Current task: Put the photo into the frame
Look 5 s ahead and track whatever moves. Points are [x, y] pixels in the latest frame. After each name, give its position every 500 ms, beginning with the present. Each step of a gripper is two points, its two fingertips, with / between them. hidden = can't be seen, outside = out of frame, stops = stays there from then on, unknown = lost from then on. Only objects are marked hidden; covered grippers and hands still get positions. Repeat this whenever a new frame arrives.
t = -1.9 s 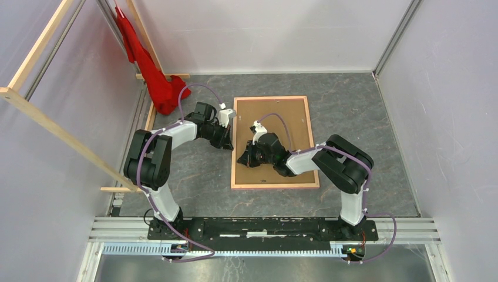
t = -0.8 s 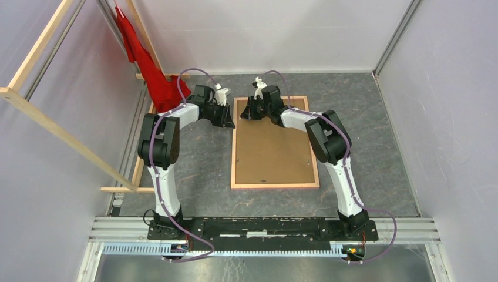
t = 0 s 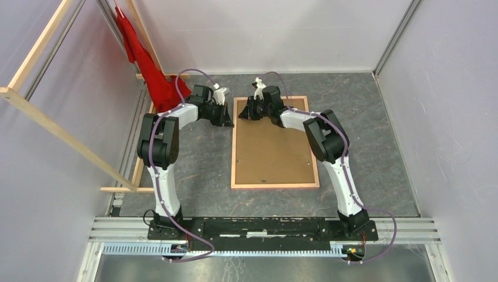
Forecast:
wooden picture frame: [272, 141] [272, 141] [272, 141] [273, 141] [274, 141] [275, 140] [272, 141] [271, 143] [272, 144] [275, 147] [281, 153]
robot's left gripper: [234, 126]/[234, 126] [234, 126]/[234, 126] [234, 126]/[234, 126] [234, 126]/[234, 126] [229, 140]/[231, 142] [243, 164]/[245, 167] [254, 180]/[255, 197] [209, 112]/[217, 119] [208, 133]/[213, 136] [218, 154]/[221, 158] [217, 150]/[223, 156]
robot's right gripper: [239, 117]/[241, 116] [238, 116]/[239, 116] [238, 116]/[238, 116] [243, 110]/[250, 110] [304, 102]/[321, 108] [277, 99]/[292, 103] [261, 99]/[276, 102] [296, 115]/[313, 119] [312, 144]/[331, 150] [311, 136]/[329, 142] [310, 126]/[327, 131]

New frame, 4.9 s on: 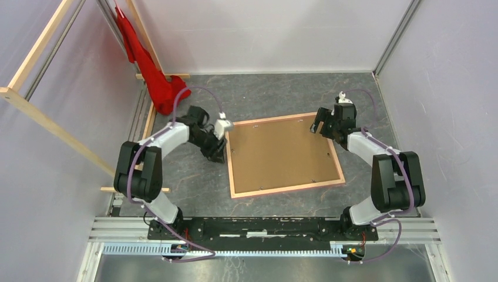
wooden picture frame: [281, 153] [281, 153] [281, 153] [281, 153] [281, 153] [281, 153] [281, 153] [281, 153] [283, 154] [277, 149] [272, 145]
robot's left gripper: [220, 156]/[225, 163] [224, 154]/[229, 157] [227, 155]/[229, 155] [227, 155]/[228, 155] [227, 155]/[228, 155] [227, 155]/[228, 155] [227, 155]/[228, 155] [222, 153]/[223, 153] [228, 166]/[229, 167] [231, 173]/[232, 175] [240, 191]/[244, 205]
robot's right gripper: [311, 127]/[329, 133] [270, 128]/[279, 128] [238, 143]/[239, 142] [235, 147]/[236, 147] [234, 149]/[234, 149] [233, 150]/[233, 150] [232, 150]/[232, 150] [257, 123]/[272, 123] [318, 128]/[337, 136] [300, 111]/[317, 117] [284, 100]/[300, 105]

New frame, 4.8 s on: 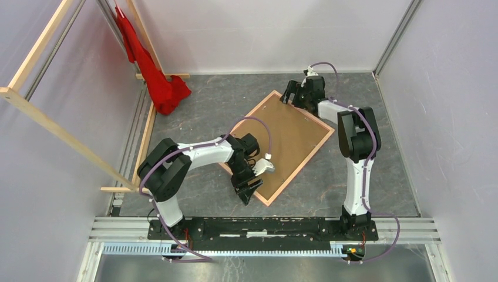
wooden picture frame: [272, 145] [272, 145] [272, 145] [272, 148] [274, 155] stops
robot's left gripper: [243, 193]/[247, 203] [226, 148]/[232, 161] [208, 129]/[213, 133] [219, 149]/[223, 153] [221, 162]/[225, 167] [228, 166]/[231, 170] stops
robot's right gripper: [281, 100]/[296, 103] [299, 99]/[317, 104] [305, 149]/[323, 156] [300, 148]/[316, 154] [303, 136]/[320, 141] [273, 163]/[280, 163] [250, 173]/[252, 173] [243, 170]/[244, 170] [239, 169]/[240, 169] [237, 169]/[237, 169] [235, 169]/[235, 169]

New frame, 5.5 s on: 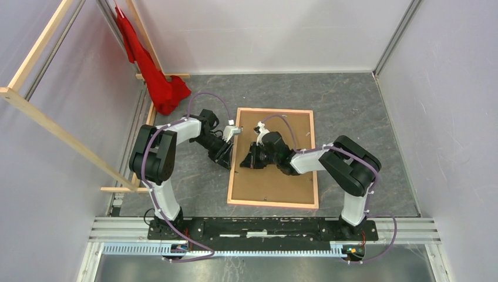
robot's left gripper: [228, 167]/[231, 169] [228, 167]/[231, 169] [227, 147]/[232, 150] [232, 143]/[235, 144] [234, 144]/[236, 145] [234, 144]/[236, 145] [234, 144]/[236, 145] [234, 144]/[236, 145] [234, 144]/[236, 144] [234, 144]/[236, 144] [228, 146]/[230, 147]
robot's right gripper: [241, 165]/[241, 165] [237, 171]/[237, 171] [249, 141]/[250, 141] [247, 126]/[247, 126] [244, 123]/[244, 123] [246, 126]/[246, 126] [244, 127]/[244, 127] [242, 127]/[242, 127] [240, 127]/[240, 127] [240, 126]/[240, 126] [274, 108]/[286, 113]

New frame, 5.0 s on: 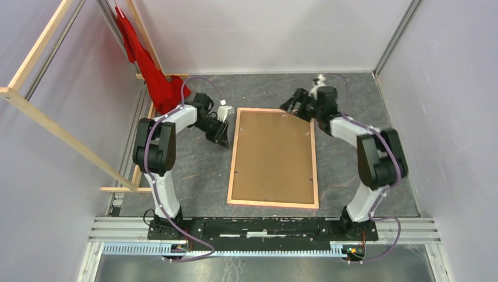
wooden picture frame: [274, 157] [274, 155] [273, 150] [269, 150] [271, 151] [277, 156] [283, 162] stops
robot's left gripper: [227, 147]/[229, 148] [232, 162]/[234, 164] [242, 183]/[246, 194] [232, 157]/[237, 169] [216, 125]/[221, 127] [223, 135]/[225, 136] [223, 149]/[227, 153] [230, 147]/[232, 149] stops
robot's right gripper: [281, 107]/[294, 113] [303, 123]/[318, 130] [256, 104]/[271, 105] [286, 106]/[303, 111] [272, 127]/[285, 130] [263, 132]/[276, 136] [252, 140]/[260, 141] [248, 136]/[253, 137] [248, 134]/[249, 134] stops

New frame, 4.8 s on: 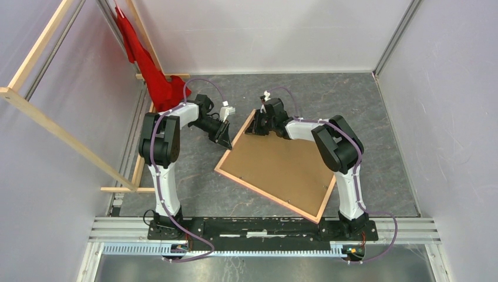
wooden picture frame: [283, 162] [283, 162] [283, 162] [283, 162] [283, 162] [281, 160] [264, 153] [261, 152] [261, 150] [260, 149] [257, 146]
robot's left gripper: [231, 148]/[232, 149] [231, 148]/[232, 149] [227, 145]/[232, 149] [211, 137]/[222, 147] [197, 163]/[210, 175] [194, 154]/[206, 172] [201, 149]/[204, 172] [210, 143]/[206, 162] [218, 148]/[216, 151] [219, 145]/[218, 150] [219, 141]/[218, 146]
robot's right gripper: [247, 131]/[247, 131] [246, 131]/[246, 131] [251, 137]/[259, 137] [260, 192]/[272, 181] [264, 196]/[269, 190] [261, 190]/[261, 190] [243, 172]/[243, 172] [240, 167]/[240, 167] [238, 167]/[242, 163] [241, 168]/[254, 146] [252, 172]/[260, 153]

